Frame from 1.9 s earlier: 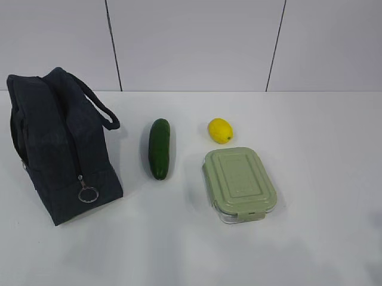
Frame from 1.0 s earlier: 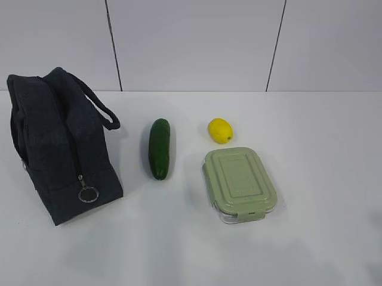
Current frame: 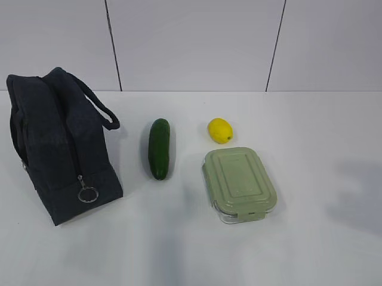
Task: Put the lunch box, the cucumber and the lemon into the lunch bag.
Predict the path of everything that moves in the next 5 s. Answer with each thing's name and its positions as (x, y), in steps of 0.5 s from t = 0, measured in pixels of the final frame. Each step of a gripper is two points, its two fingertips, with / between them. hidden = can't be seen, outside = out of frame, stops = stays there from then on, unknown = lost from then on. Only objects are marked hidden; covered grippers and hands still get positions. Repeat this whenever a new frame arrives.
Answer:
robot's right gripper: outside outside (329, 136)/(353, 139) (286, 143)/(308, 144) (277, 136)/(301, 138) (275, 133)/(292, 143) (267, 162)/(281, 170) (267, 169)/(279, 177) (259, 149)/(270, 161) (259, 152)/(270, 164) (262, 162)/(275, 172)

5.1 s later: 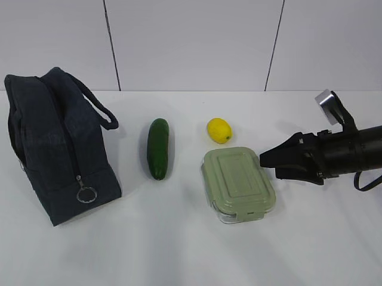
green-lidded lunch box: (240, 185) (240, 185) (240, 185) (240, 185) (239, 185) (234, 188) (230, 191) (226, 193) (226, 191) (225, 181) (227, 166)
robot's right gripper: (261, 162)/(275, 171) (262, 162)/(275, 171) (261, 164)/(274, 174) (256, 167)/(268, 177) (252, 170)/(262, 180) (252, 173)/(262, 184) (244, 178)/(255, 187) (240, 180)/(247, 186) (239, 178)/(247, 184) (239, 174)/(246, 180) (240, 158)/(247, 167)

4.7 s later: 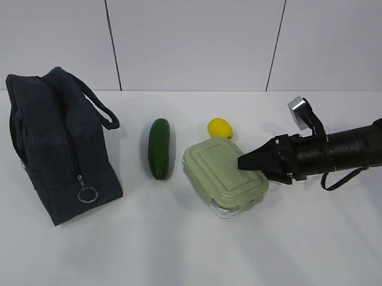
dark blue lunch bag: (64, 148) (64, 148) (64, 148) (64, 148) (64, 148) (64, 148) (64, 148) (64, 148) (66, 149) (73, 152) (84, 165)
green-lidded lunch box: (225, 177) (228, 157) (233, 138) (237, 127) (239, 128) (240, 129) (241, 129) (241, 129) (241, 129) (241, 129) (243, 121)
robot's left gripper: outside outside outside outside outside outside (8, 116)/(30, 88) (19, 130)/(38, 107) (24, 118)/(32, 108) (41, 125)/(43, 123) (38, 128)/(39, 126)
robot's right gripper: (239, 165)/(247, 172) (241, 148)/(249, 158) (248, 118)/(255, 129) (254, 106)/(262, 119) (255, 111)/(264, 122) stops

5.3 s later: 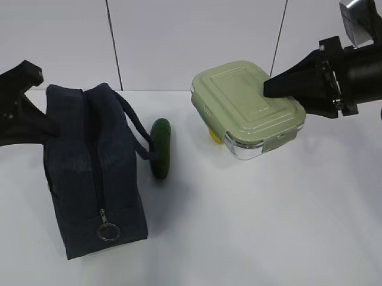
dark blue lunch bag: (95, 170) (108, 170) (112, 171) (109, 169) (103, 166) (101, 164) (97, 165) (92, 166) (79, 170) (80, 171) (82, 172)
green-lidded lunch box: (247, 108) (218, 79) (182, 69) (150, 81) (132, 91) (135, 109) (118, 130) (103, 133) (92, 141) hidden hidden
robot's left gripper: (54, 132)/(56, 131) (73, 131)/(74, 130) (76, 130)/(78, 129) (77, 127)/(78, 126) (75, 125)/(77, 124) (78, 123)/(80, 122) (89, 117)/(90, 116) (91, 118)/(92, 117) (91, 117)/(93, 115) (93, 120)/(95, 119) (97, 120)/(98, 118)
robot's right gripper: (263, 93)/(272, 105) (237, 61)/(251, 73) (199, 49)/(218, 62) (166, 59)/(186, 71) (147, 70)/(168, 81) (152, 90)/(172, 98) (128, 111)/(149, 116) (112, 112)/(133, 119) (101, 125)/(120, 138) (94, 128)/(113, 140) (84, 128)/(104, 136)

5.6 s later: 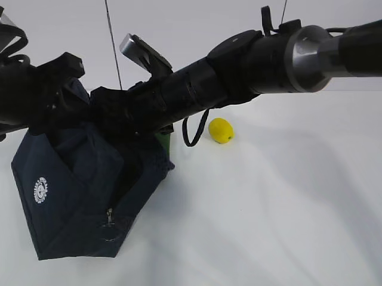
dark blue lunch bag: (84, 173) (82, 175) (73, 181) (68, 185) stops
robot's left gripper: (96, 118)/(98, 117) (96, 120)/(98, 119) (74, 127)/(75, 126) (66, 141)/(68, 140) (64, 143)/(66, 142) (60, 144)/(62, 143) (59, 144)/(61, 143) (59, 143)/(61, 142) (59, 142)/(61, 141) (58, 140)/(60, 139) (58, 138)/(59, 137)
robot's right gripper: (79, 125)/(103, 132) (99, 105)/(120, 114) (155, 86)/(173, 95) (186, 103)/(206, 107) (176, 107)/(196, 110) (168, 116)/(191, 121) (156, 127)/(179, 130) (155, 130)/(180, 132) (151, 134)/(175, 137) (151, 137)/(175, 139) (152, 139)/(175, 142)

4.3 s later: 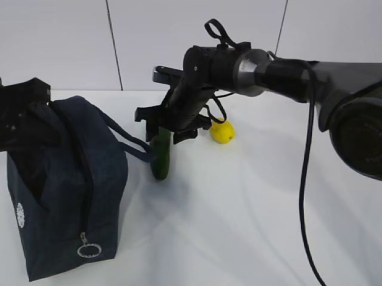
dark blue lunch bag: (67, 185) (67, 185) (68, 185) (68, 185) (68, 185) (69, 184) (68, 174) stops
green cucumber: (159, 149) (159, 149) (159, 149) (161, 142) (172, 124) (155, 86) (128, 52) (134, 71) (118, 105) (104, 131) (94, 136)
robot's left gripper: (58, 141)/(60, 140) (58, 139)/(59, 138) (58, 137)/(59, 137) (57, 137)/(59, 136) (57, 137)/(59, 136) (57, 136)/(59, 136) (41, 124)/(43, 123) (38, 121)/(40, 120) stops
robot's right gripper: (151, 136)/(175, 138) (152, 138)/(175, 140) (150, 140)/(171, 142) (153, 137)/(170, 138) (164, 127)/(181, 125) (150, 86)/(168, 86) (118, 37)/(139, 42) (118, 52)/(141, 59) (106, 89)/(132, 97) (88, 117)/(114, 123) (77, 116)/(101, 124)

